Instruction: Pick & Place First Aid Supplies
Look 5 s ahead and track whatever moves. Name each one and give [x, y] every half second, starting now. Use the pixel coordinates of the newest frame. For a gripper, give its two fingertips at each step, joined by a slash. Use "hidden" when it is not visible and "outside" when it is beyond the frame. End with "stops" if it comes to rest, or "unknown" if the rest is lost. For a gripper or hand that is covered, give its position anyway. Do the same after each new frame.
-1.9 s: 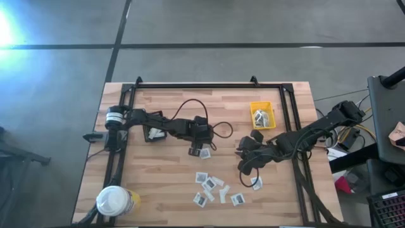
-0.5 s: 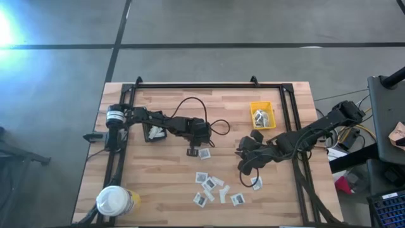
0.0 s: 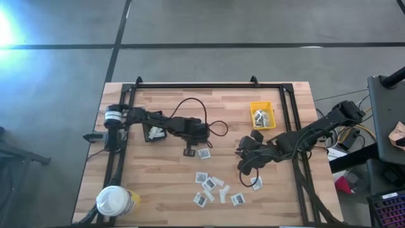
white square wipe packet: hidden hidden hidden [193, 139] [196, 140] [201, 142] [205, 145] [212, 142] [219, 138] [224, 136] hidden
robot's left gripper: [196, 141]/[196, 141] [189, 133]/[189, 133] [176, 124]/[176, 124] [188, 136]/[188, 136] [201, 152]/[201, 152] [205, 151]/[205, 151] [205, 149]/[205, 149] [205, 149]/[205, 149] [204, 149]/[203, 153] [199, 147]/[200, 154] [199, 147]/[199, 154]
robot's right gripper: [236, 153]/[237, 150] [236, 152]/[237, 150] [236, 153]/[237, 150] [233, 147]/[234, 145] [220, 150]/[221, 144] [210, 150]/[211, 145] [207, 148]/[209, 144] [208, 147]/[208, 147] [212, 144]/[212, 144] [228, 133]/[228, 133] [248, 114]/[248, 114]

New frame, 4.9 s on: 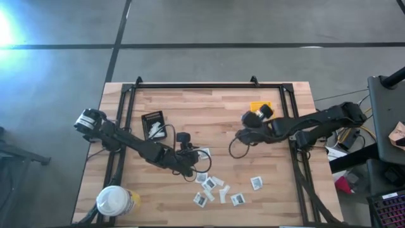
robot's left gripper: [199, 147]/[199, 154] [198, 147]/[199, 154] [198, 147]/[199, 154] [198, 147]/[199, 154] [198, 147]/[199, 154] [197, 147]/[198, 154] [196, 157]/[196, 164] [196, 158]/[195, 165] [202, 152]/[199, 158] [203, 146]/[200, 153] [204, 154]/[202, 158]
robot's right gripper: [244, 117]/[244, 117] [259, 110]/[259, 110] [263, 112]/[263, 112] [260, 117]/[260, 117] [260, 116]/[261, 115] [261, 115]/[264, 112] [261, 107]/[265, 105] [257, 121]/[260, 119] [248, 129]/[250, 127] stops

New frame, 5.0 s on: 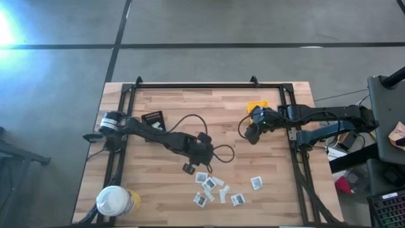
white square wipe packet: hidden hidden hidden hidden hidden hidden hidden [203, 157] [206, 163] [209, 163] [214, 159]
robot's left gripper: [204, 154]/[202, 158] [201, 156]/[199, 160] [200, 155]/[198, 158] [198, 156]/[198, 156] [197, 159]/[197, 159] [196, 162]/[196, 162] [198, 159]/[198, 159] [199, 162]/[199, 162] [203, 169]/[203, 169] [204, 169]/[204, 169] [206, 161]/[206, 161]
robot's right gripper: [247, 129]/[249, 127] [247, 129]/[249, 127] [246, 129]/[248, 127] [247, 129]/[248, 127] [246, 132]/[248, 130] [247, 144]/[248, 142] [240, 153]/[241, 151] [226, 159]/[226, 154] [214, 165]/[212, 156] [211, 167]/[209, 161] [211, 163]/[211, 163]

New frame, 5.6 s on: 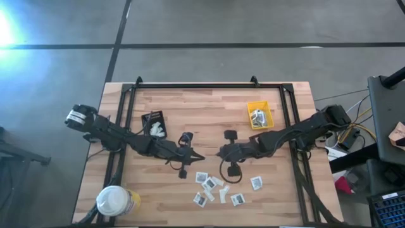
white square wipe packet: [219, 154] hidden hidden [255, 112] [257, 115] [258, 116] [259, 118] hidden hidden [261, 119] [261, 119]
robot's left gripper: [205, 158]/[205, 158] [203, 155]/[203, 159] [203, 155]/[203, 160] [203, 155]/[203, 160] [203, 155]/[203, 160] [203, 155]/[203, 160] [203, 155]/[203, 160] [203, 155]/[203, 160] [201, 157]/[201, 162] [196, 161]/[195, 166] [188, 169]/[187, 174]
robot's right gripper: [217, 155]/[217, 155] [231, 136]/[231, 136] [244, 117]/[244, 117] [257, 112]/[257, 112] [264, 115]/[264, 115] [263, 111]/[263, 111] [262, 116]/[262, 115] [260, 114]/[263, 112] [250, 125]/[253, 123] [246, 145]/[247, 143] [243, 157]/[244, 155]

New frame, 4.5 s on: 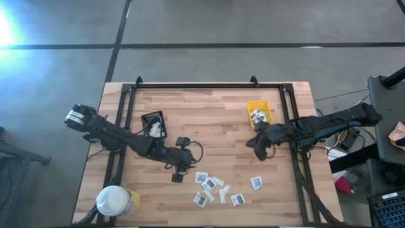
robot's left gripper: [196, 161]/[195, 166] [188, 169]/[187, 174] [178, 170]/[178, 175] [170, 168]/[170, 173] [167, 172]/[167, 177] [162, 178]/[162, 183] stops
robot's right gripper: [246, 145]/[247, 143] [243, 157]/[244, 155] [236, 164]/[237, 161] [238, 169]/[238, 166] [231, 184]/[231, 180] [220, 186]/[220, 181] [214, 181]/[215, 177] [215, 179]/[216, 175] [217, 180]/[218, 176] [216, 181]/[216, 177] [216, 182]/[216, 179]

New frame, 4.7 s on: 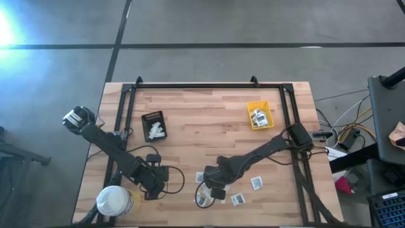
robot's left gripper: [161, 177]/[161, 182] [161, 177]/[161, 182] [162, 177]/[162, 182] [179, 172]/[181, 176] [189, 161]/[191, 165] [191, 153]/[194, 158] [195, 150]/[199, 157] [196, 148]/[199, 154] [199, 151]/[199, 151] stops
robot's right gripper: [215, 183]/[215, 179] [216, 181]/[216, 180] [219, 178]/[219, 178] [214, 168]/[214, 168] [205, 163]/[205, 163] [203, 158]/[203, 158] [203, 153]/[203, 153] [202, 154]/[202, 154] [202, 154]/[202, 154] [202, 155]/[203, 153] [206, 155]/[208, 148]

